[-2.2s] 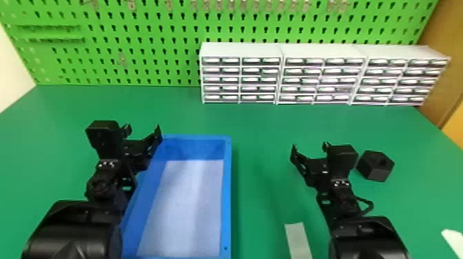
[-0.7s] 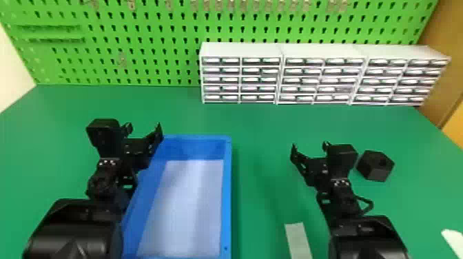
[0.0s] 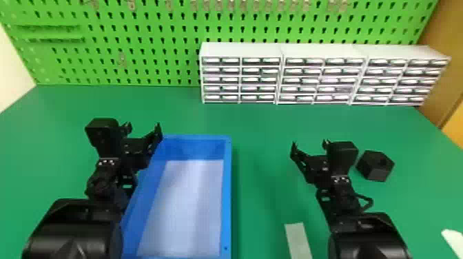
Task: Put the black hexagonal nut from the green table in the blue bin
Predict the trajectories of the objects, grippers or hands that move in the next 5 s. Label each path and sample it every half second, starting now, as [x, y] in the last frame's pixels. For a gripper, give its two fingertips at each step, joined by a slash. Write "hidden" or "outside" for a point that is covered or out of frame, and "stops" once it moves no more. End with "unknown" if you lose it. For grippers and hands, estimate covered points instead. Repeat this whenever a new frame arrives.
robot's right gripper: [295, 141]/[322, 140] [304, 135]/[331, 134] [326, 124]/[354, 122] [345, 124]/[374, 119] [362, 131]/[390, 125] [376, 140]/[405, 133] [384, 150]/[413, 143] [388, 155]/[416, 148] [377, 153]/[404, 146] [372, 157]/[400, 150] [372, 159]/[393, 154]

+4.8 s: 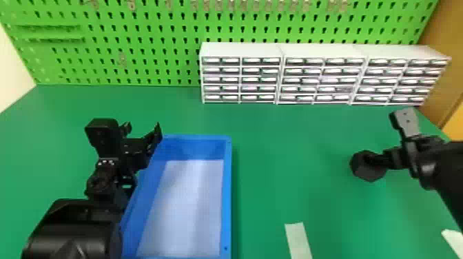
black hexagonal nut: [369, 166] [372, 164] [372, 164] [370, 164] [370, 166] [369, 162] [362, 139] [351, 113] [324, 95] [288, 83] [247, 85]
robot's right gripper: [371, 158]/[397, 152] [376, 160]/[387, 158] [378, 162]/[384, 161] [376, 164]/[382, 162] [376, 166]/[382, 164] [371, 163]/[377, 162] [373, 131]/[379, 129] [363, 105]/[369, 103] [334, 83]/[340, 80] [295, 70]/[300, 66] [248, 73]/[253, 68]

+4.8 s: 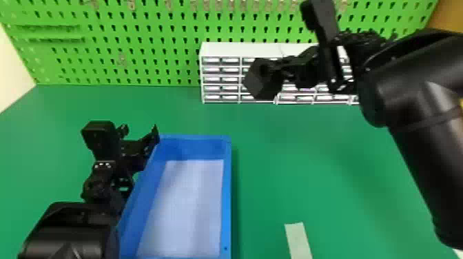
black hexagonal nut: [263, 80] [222, 93] [186, 126] [175, 151] [177, 185] [171, 183] stops
robot's right gripper: [267, 70]/[272, 66] [225, 84]/[229, 79] [187, 115]/[192, 109] [173, 146]/[177, 140] [172, 155]/[180, 142] [173, 160]/[188, 135] [175, 153]/[192, 129] [192, 126]/[210, 107] [223, 101]/[243, 86] [254, 88]/[276, 78] [278, 88]/[300, 80]

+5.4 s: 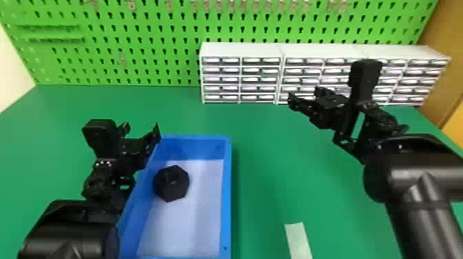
robot's left gripper: [128, 123]/[155, 124] [130, 123]/[156, 123] [132, 122]/[159, 122] [135, 121]/[161, 122] [137, 119]/[164, 120] stops
robot's right gripper: [288, 94]/[312, 89] [298, 104]/[324, 101] [306, 110]/[334, 109] [305, 120]/[333, 120] [309, 126]/[338, 126] [312, 129]/[341, 129] stops

